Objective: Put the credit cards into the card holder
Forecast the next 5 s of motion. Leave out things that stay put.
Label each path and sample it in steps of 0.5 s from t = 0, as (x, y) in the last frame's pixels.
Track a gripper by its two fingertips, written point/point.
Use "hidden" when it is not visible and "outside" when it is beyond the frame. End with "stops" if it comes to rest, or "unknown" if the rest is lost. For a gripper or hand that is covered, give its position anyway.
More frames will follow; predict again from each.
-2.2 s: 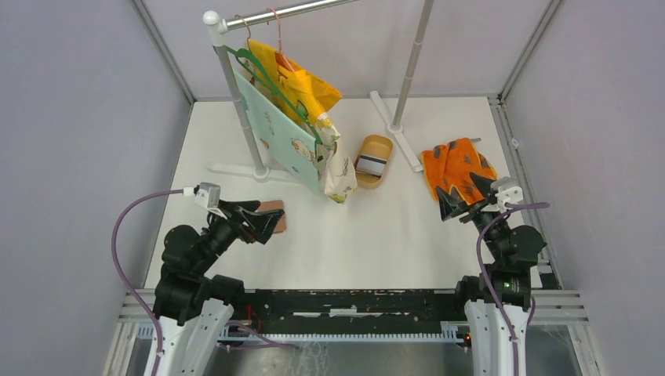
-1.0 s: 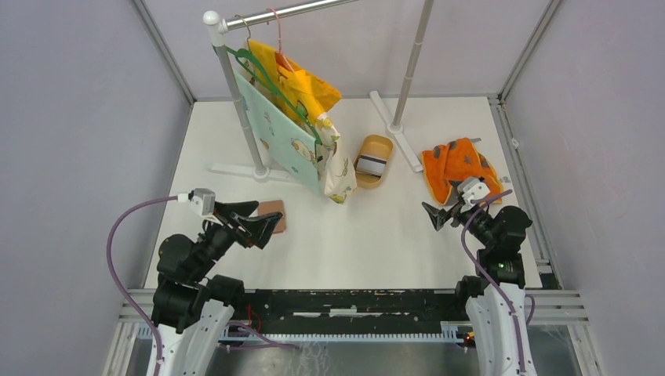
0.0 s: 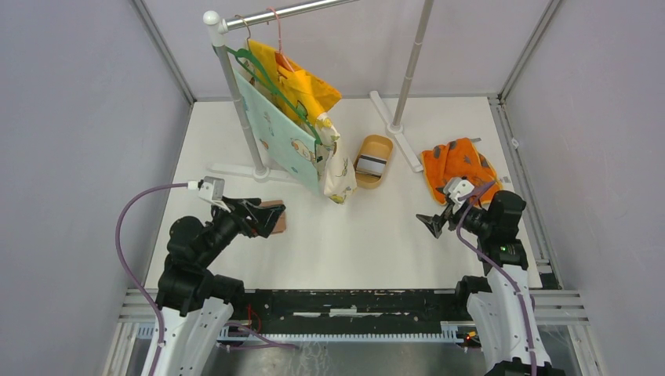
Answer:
brown leather card holder: (272, 217) (272, 217) (272, 217) (272, 217) (272, 217) (272, 217) (276, 217) (281, 217) (282, 217) (288, 213) (314, 224)
robot's left gripper: (262, 199)/(283, 204) (261, 198)/(283, 199) (272, 210)/(289, 203) (254, 211)/(270, 201) (254, 222)/(272, 212) (255, 229)/(271, 220) (261, 230)/(270, 225) (272, 230)/(280, 226) (271, 231)/(283, 225) (279, 225)/(279, 225) (306, 232)/(306, 232)
robot's right gripper: (417, 214)/(435, 189) (414, 219)/(430, 192) (415, 220)/(431, 194) (417, 218)/(433, 192) (417, 219)/(433, 193) (415, 221)/(430, 194) (415, 221)/(430, 194) (415, 221)/(430, 194) (415, 221)/(430, 194) (414, 221)/(430, 194) (407, 247)/(411, 216)

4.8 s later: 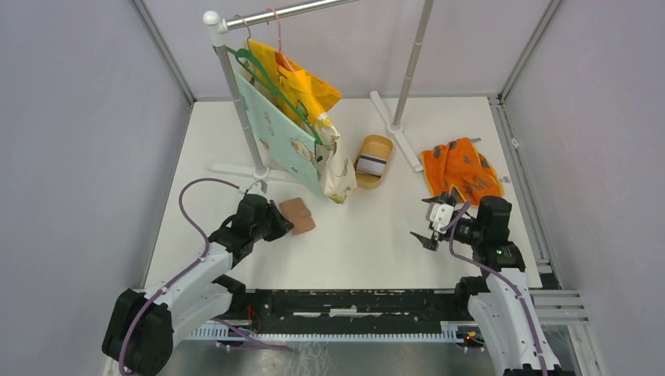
brown leather card holder: (297, 216) (351, 242) (383, 243) (394, 245) stops
robot's left gripper: (292, 226)/(292, 226) (340, 249)/(340, 249) (373, 251)/(373, 251) (383, 253)/(383, 253) (386, 254)/(386, 254) (385, 255)/(385, 255) (385, 255)/(385, 255) (381, 254)/(381, 254) (379, 254)/(380, 254) (362, 254)/(379, 258) (366, 257)/(386, 266)
robot's right gripper: (410, 231)/(420, 201) (402, 260)/(401, 228) (397, 258)/(395, 238) (397, 250)/(397, 232) (399, 251)/(398, 235) (399, 251)/(398, 242) (399, 248)/(399, 245) (399, 251)/(399, 249) (399, 252)/(399, 251) (397, 248)/(397, 248) (396, 243)/(396, 243)

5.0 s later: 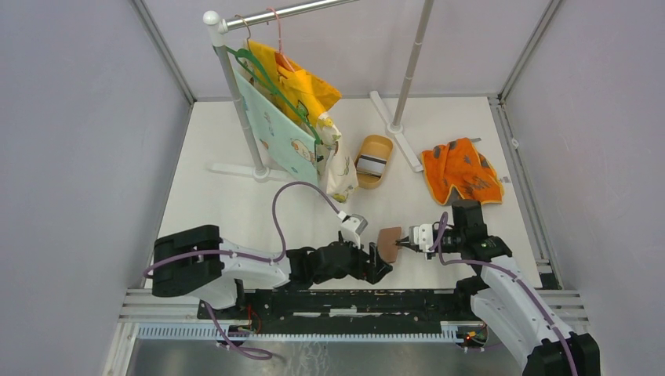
robot's left gripper: (370, 256)/(391, 266) (374, 250)/(400, 260) (374, 251)/(392, 258) (377, 249)/(394, 256) (381, 249)/(388, 252) (380, 247)/(384, 248) (375, 246)/(375, 246) (362, 254)/(362, 254) (363, 258)/(363, 258) (367, 261)/(367, 261) (364, 274)/(378, 276)
robot's right gripper: (396, 242)/(396, 242) (395, 241)/(395, 241) (395, 241)/(395, 241) (395, 241)/(395, 241) (395, 241)/(395, 241) (396, 240)/(396, 240) (400, 239)/(400, 239) (405, 248)/(405, 232) (399, 249)/(399, 241) (375, 255)/(374, 250) (382, 257)/(379, 248)

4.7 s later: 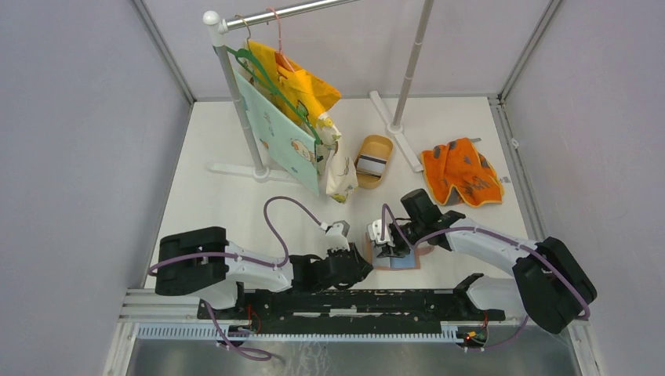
tan oval tray: (373, 161) (373, 161) (373, 161) (373, 161) (373, 161) (373, 161) (374, 162) (373, 168) (366, 198) (365, 205) (365, 207)
stack of credit cards: (371, 165) (371, 165) (371, 165) (371, 165) (371, 165) (371, 165) (371, 166) (371, 174) (365, 205) (364, 210) (363, 211)
robot's left gripper: (367, 266)/(371, 266) (376, 272)/(388, 276) (393, 259)/(396, 260) (388, 247)/(388, 247) (367, 244)/(367, 244) (360, 238)/(361, 238) (346, 231)/(350, 232) (342, 231)/(347, 233) (333, 233)/(340, 235) (329, 238)/(339, 241) (327, 242)/(337, 245)
robot's right gripper: (377, 256)/(375, 247) (387, 258)/(384, 248) (384, 249)/(384, 244) (388, 237)/(388, 237) (387, 211)/(389, 194) (368, 178)/(371, 165) (364, 185)/(367, 172) (367, 198)/(368, 188) (365, 236)/(363, 224) (366, 232)/(363, 207) (363, 208)/(368, 187)

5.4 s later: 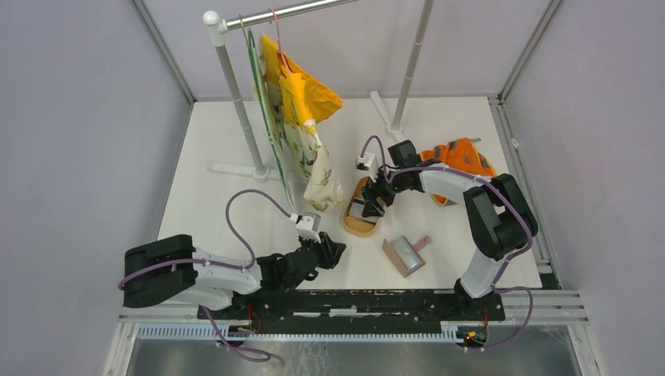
robot's right gripper: (363, 214)/(370, 197) (364, 221)/(369, 209) (361, 227)/(365, 218) (357, 225)/(359, 219) (354, 229)/(356, 222) (356, 230)/(358, 221) (360, 216)/(365, 204) (359, 218)/(365, 206) (356, 222)/(360, 214) stops

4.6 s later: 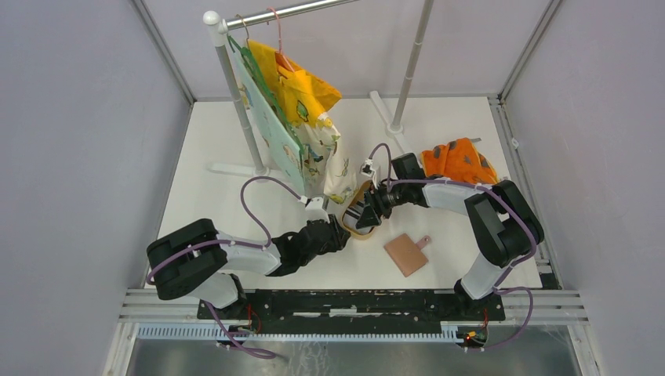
robot's right gripper: (356, 226)/(361, 218) (355, 226)/(361, 218) (353, 226)/(360, 220) (357, 220)/(364, 216) (362, 215)/(368, 212) (370, 210)/(371, 209) (368, 204)/(376, 195) (364, 215)/(371, 203) (359, 223)/(365, 213) (356, 224)/(360, 217) (355, 230)/(359, 222)

